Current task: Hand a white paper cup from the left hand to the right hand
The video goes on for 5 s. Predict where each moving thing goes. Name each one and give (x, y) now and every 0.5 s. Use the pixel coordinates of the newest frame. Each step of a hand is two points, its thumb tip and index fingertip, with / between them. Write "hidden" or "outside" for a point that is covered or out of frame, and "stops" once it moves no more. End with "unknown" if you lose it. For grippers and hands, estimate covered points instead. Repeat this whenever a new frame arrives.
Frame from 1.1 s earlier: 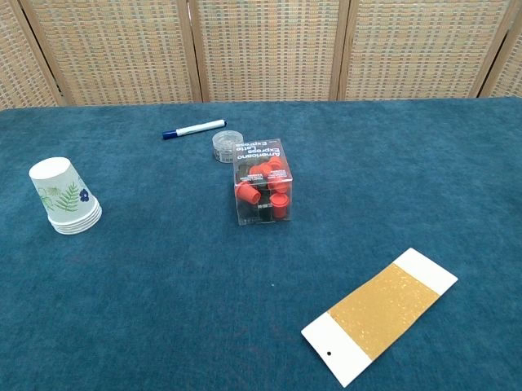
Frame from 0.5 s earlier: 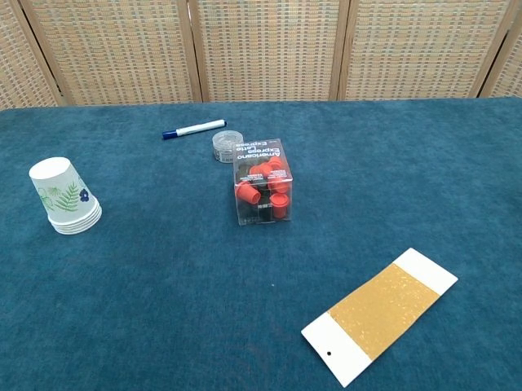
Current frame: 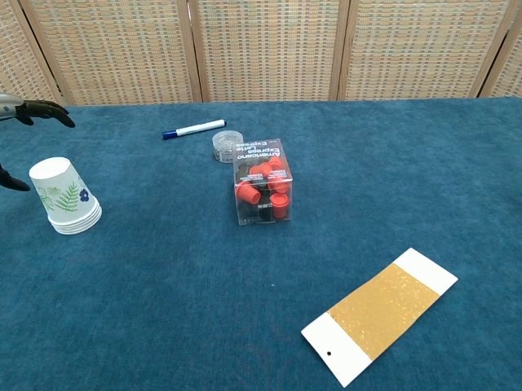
stack of white floral paper cups: (64, 194) (73, 191) (72, 194) (75, 155) (125, 87) (238, 70) (316, 71) (346, 68) (350, 74) (349, 78) (345, 77)
white floral paper cup: (69, 201) (74, 198) (76, 201) (80, 162) (135, 90) (249, 69) (328, 70) (359, 68) (362, 74) (361, 77) (368, 75)
left robot hand: (29, 189)/(74, 125) (55, 188)/(86, 151) (64, 201)/(84, 170) (67, 160)/(80, 129) (110, 84)/(113, 62) (220, 60)/(220, 60) (301, 57)/(297, 58) (331, 52)/(326, 54) (335, 60)/(329, 61) (335, 67)/(330, 68) (330, 68)/(326, 69)
right robot hand: outside outside outside outside outside outside outside (422, 65)/(392, 21) (391, 61)/(373, 36) (389, 64)/(382, 49) (394, 63)/(394, 53)

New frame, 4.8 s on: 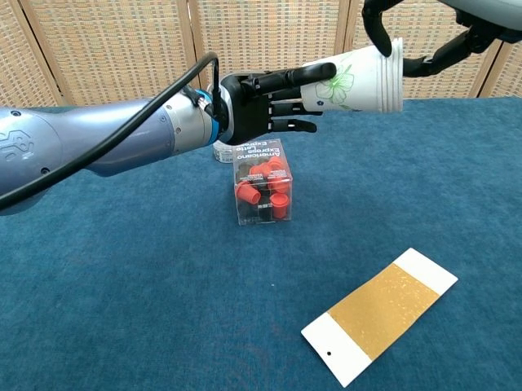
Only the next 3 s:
stack of white floral paper cups: (350, 79) (338, 75) (217, 62) (110, 86) (60, 162) (75, 182) (75, 182)
white floral paper cup: (361, 78) (378, 70) (438, 93) (480, 125) (489, 166) (430, 193) (441, 195)
left robot hand: (335, 70)/(330, 71) (323, 66)/(319, 67) (204, 52)/(202, 41) (99, 81)/(103, 58) (53, 163)/(58, 137) (59, 168)/(77, 99) outside
right robot hand: (388, 66)/(387, 55) (403, 59)/(405, 49) (467, 75)/(464, 62) (506, 106)/(499, 95) (497, 162)/(483, 158) (434, 143)/(350, 141) outside

